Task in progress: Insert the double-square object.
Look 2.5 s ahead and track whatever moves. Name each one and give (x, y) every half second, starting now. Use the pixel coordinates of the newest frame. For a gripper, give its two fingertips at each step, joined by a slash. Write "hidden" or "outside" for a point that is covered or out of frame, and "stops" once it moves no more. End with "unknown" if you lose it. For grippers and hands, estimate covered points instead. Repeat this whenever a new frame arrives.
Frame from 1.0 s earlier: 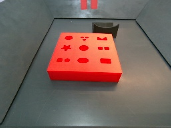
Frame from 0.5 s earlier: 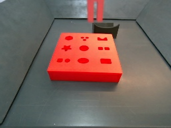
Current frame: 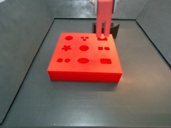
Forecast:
red double-square peg: (104, 17) (106, 25) (108, 33) (109, 36) (106, 36) (107, 41)
robot gripper: (96, 14)/(113, 14) (99, 23)/(114, 23) (101, 31)/(115, 32) (102, 34)/(116, 35) (99, 33)/(114, 35) (100, 39)/(114, 39)

